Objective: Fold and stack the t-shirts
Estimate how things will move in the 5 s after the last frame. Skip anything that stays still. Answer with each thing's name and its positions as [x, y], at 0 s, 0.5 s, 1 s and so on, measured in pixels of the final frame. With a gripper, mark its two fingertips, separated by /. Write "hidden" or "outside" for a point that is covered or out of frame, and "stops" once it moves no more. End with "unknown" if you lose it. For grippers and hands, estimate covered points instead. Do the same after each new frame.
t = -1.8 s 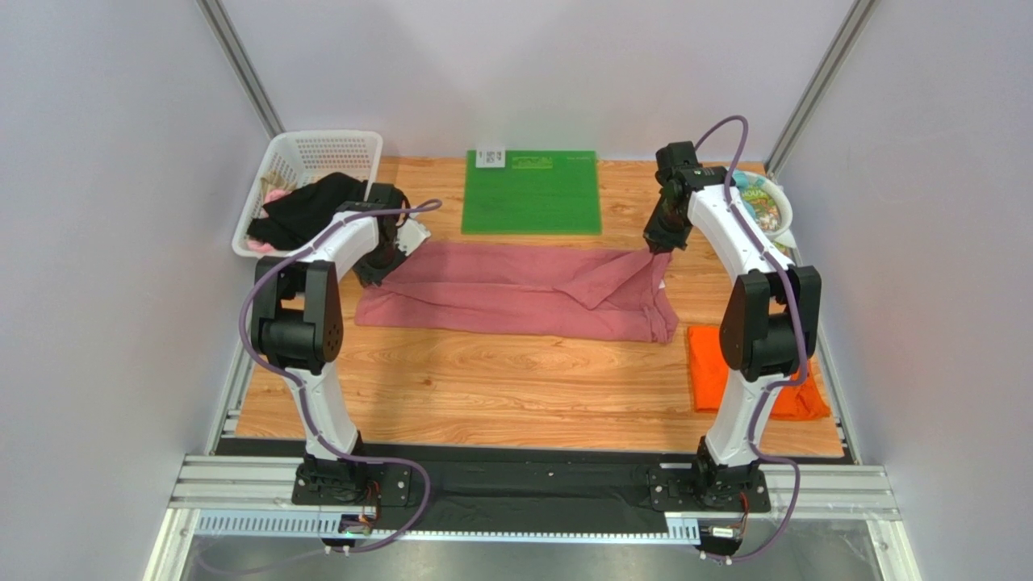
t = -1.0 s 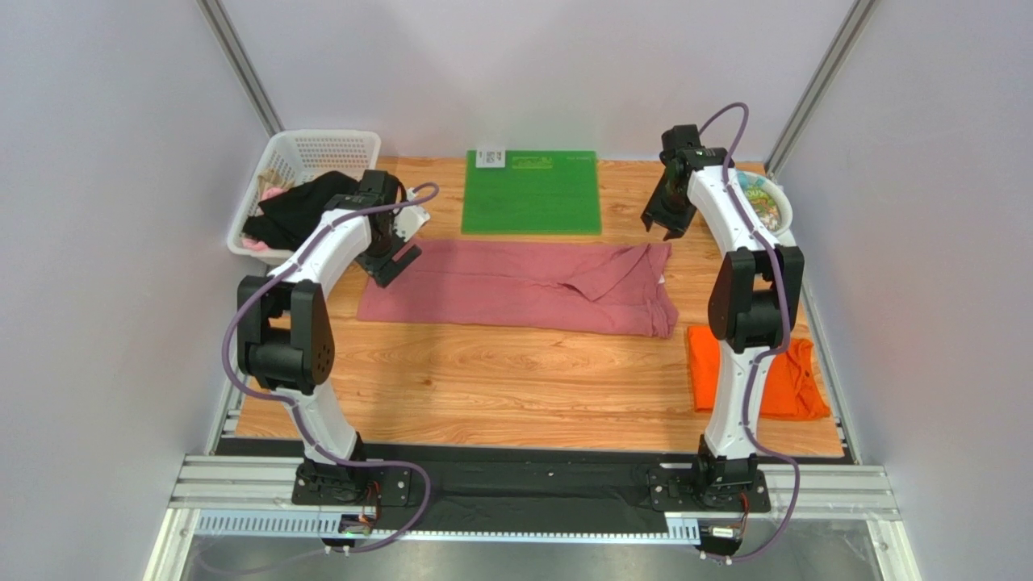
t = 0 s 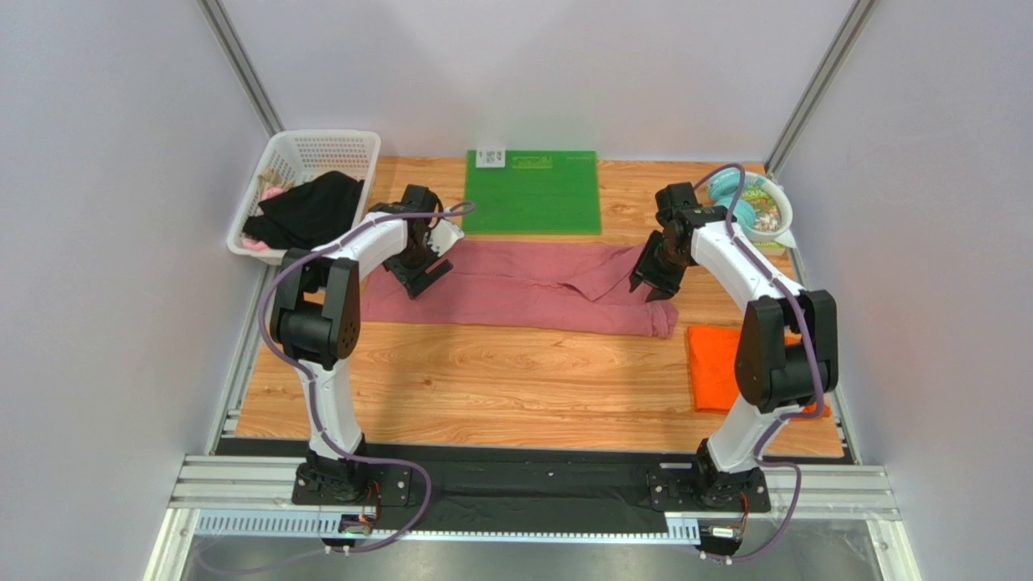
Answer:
robot's left gripper: [390, 271]/[413, 296] [387, 275]/[409, 299] [383, 301]/[401, 325] stops
robot's right gripper: [634, 290]/[647, 298] [633, 304]/[644, 309] [658, 322]/[669, 328] [639, 294]/[652, 301] [592, 311]/[604, 315] [589, 308]/[601, 311] [591, 311]/[603, 314] [583, 289]/[594, 291] [575, 293]/[588, 295] [572, 310]/[584, 309] [571, 299]/[582, 298]

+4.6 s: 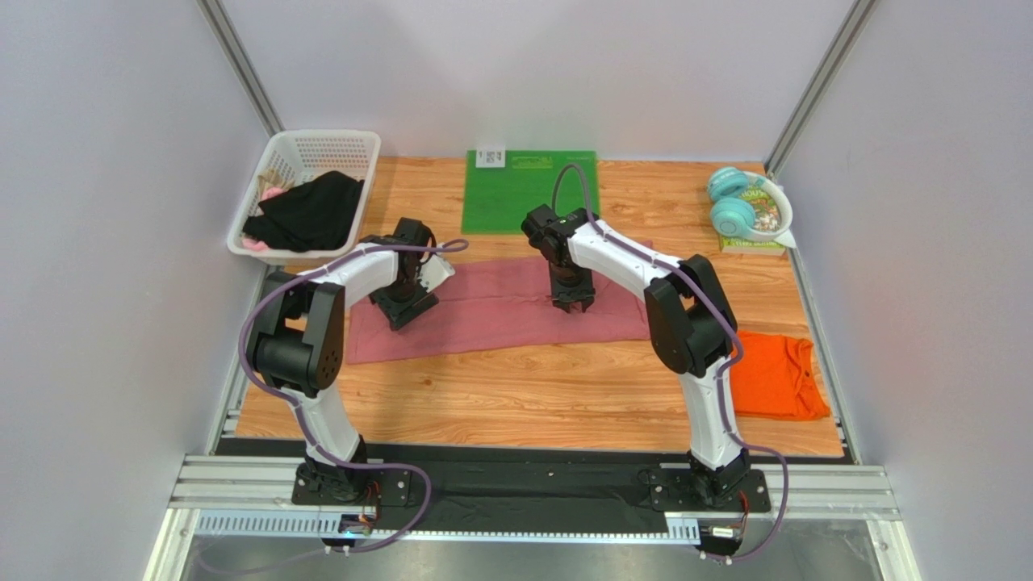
robot's left gripper: [376, 304]/[394, 328] [376, 304]/[394, 328] [376, 304]/[394, 328] [377, 305]/[394, 329] [377, 305]/[395, 329] [373, 280]/[394, 303] [385, 315]/[404, 338] stops
robot's right gripper: [572, 309]/[585, 308] [572, 301]/[583, 299] [570, 267]/[581, 265] [596, 288]/[607, 287] [590, 300]/[599, 300] [586, 311]/[595, 311] [582, 307]/[591, 307] [576, 298]/[585, 298] [569, 269]/[578, 270] [576, 244]/[588, 247] [591, 230]/[604, 235]

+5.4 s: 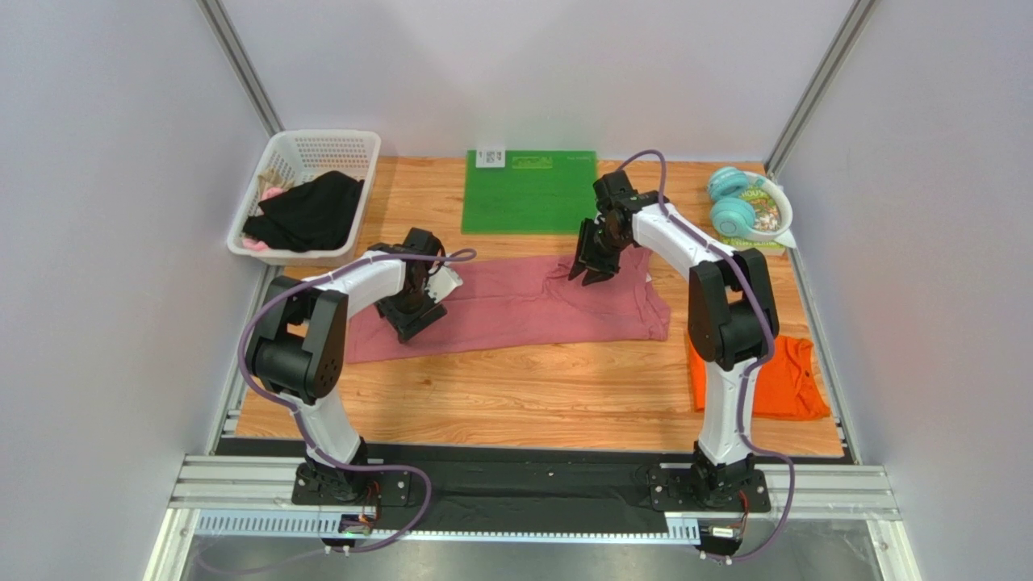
robot's left gripper: [384, 317]/[402, 340] [384, 316]/[402, 340] [384, 316]/[402, 340] [384, 316]/[402, 340] [384, 313]/[402, 337] [379, 275]/[401, 298] [378, 286]/[397, 309] [369, 277]/[386, 302] [372, 280]/[385, 306] [395, 303]/[402, 332] [437, 318]/[442, 347]
robot's right gripper: [573, 277]/[584, 282] [561, 269]/[571, 272] [547, 248]/[557, 252] [573, 247]/[584, 253] [598, 281]/[608, 289] [602, 265]/[617, 273] [617, 298]/[632, 305] [617, 314]/[632, 320] [625, 317]/[639, 321] [633, 292]/[646, 296] [631, 260]/[644, 266]

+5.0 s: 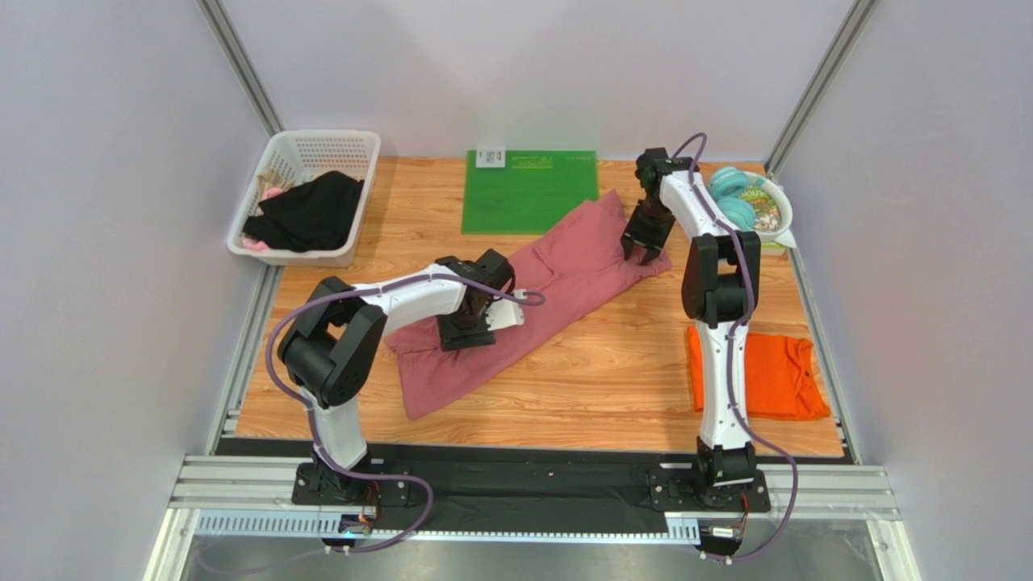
robot's left gripper: [440, 318]/[445, 347] [469, 324]/[474, 353] [481, 335]/[487, 363] [523, 324]/[533, 349] [471, 310]/[487, 332] [441, 337]/[455, 361] [441, 334]/[454, 359] [446, 354]/[457, 380] [463, 355]/[472, 381] [493, 363]/[501, 389] [478, 344]/[489, 370]
robot's right gripper: [631, 259]/[644, 265] [621, 244]/[635, 252] [597, 212]/[610, 225] [591, 194]/[604, 208] [599, 200]/[617, 213] [565, 267]/[584, 275] [573, 262]/[591, 270] [575, 244]/[592, 253] [568, 232]/[583, 245] [569, 222]/[583, 235] [576, 210]/[594, 224]

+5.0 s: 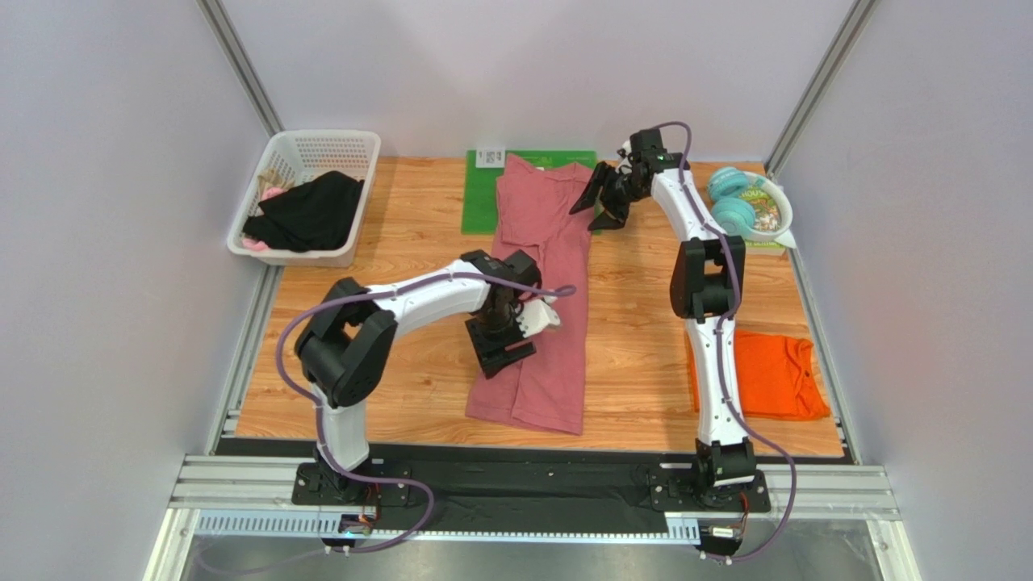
robot's left gripper: [481, 350]/[491, 376] [433, 311]/[455, 338] [436, 293]/[460, 317] [478, 266]/[499, 284] [485, 271]/[506, 287] [487, 274]/[508, 292] [486, 276]/[507, 293] [485, 277]/[506, 295] [484, 279]/[505, 297] [463, 246]/[488, 263] [447, 359]/[467, 378]
robot's right gripper: [575, 212]/[592, 226] [567, 253]/[592, 264] [497, 376]/[520, 383] [482, 405]/[506, 405] [513, 413]/[537, 406] [483, 400]/[506, 391] [489, 412]/[511, 402] [487, 427]/[509, 416] [485, 428]/[509, 414] [523, 365]/[552, 357] [576, 414]/[603, 417]

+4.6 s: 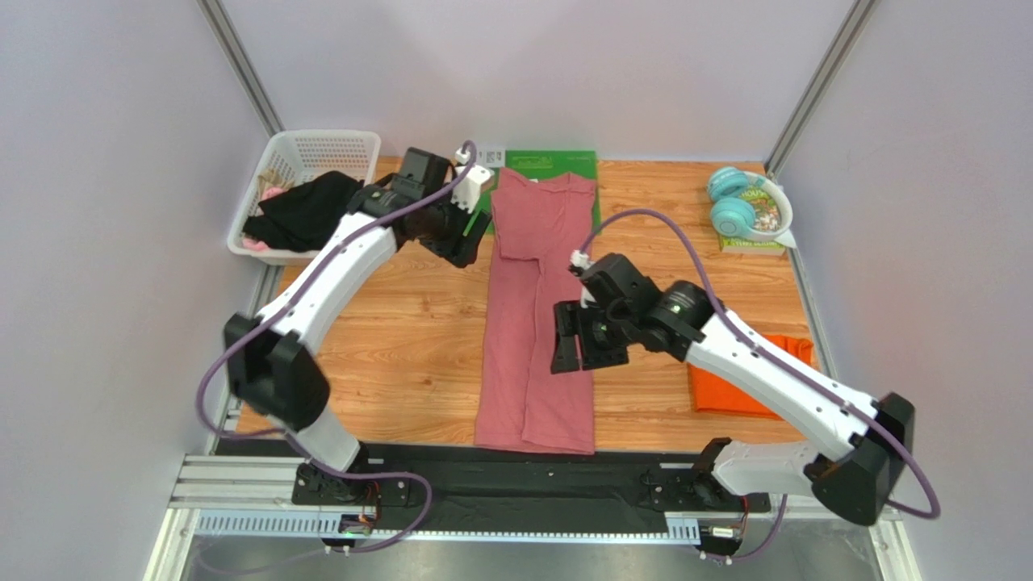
robot's left gripper: [451, 243]/[477, 261] [444, 375]/[464, 393] [462, 396]/[481, 415] [464, 407]/[484, 425] [467, 418]/[490, 433] [468, 421]/[492, 433] [472, 421]/[493, 432] [477, 428]/[497, 441] stops
robot's right gripper: [553, 371]/[581, 367] [578, 420]/[605, 425] [577, 436]/[603, 444] [579, 439]/[604, 449] [575, 434]/[599, 444] [575, 433]/[599, 444] [573, 430]/[597, 441] [565, 432]/[587, 444] [568, 438]/[589, 450] stops

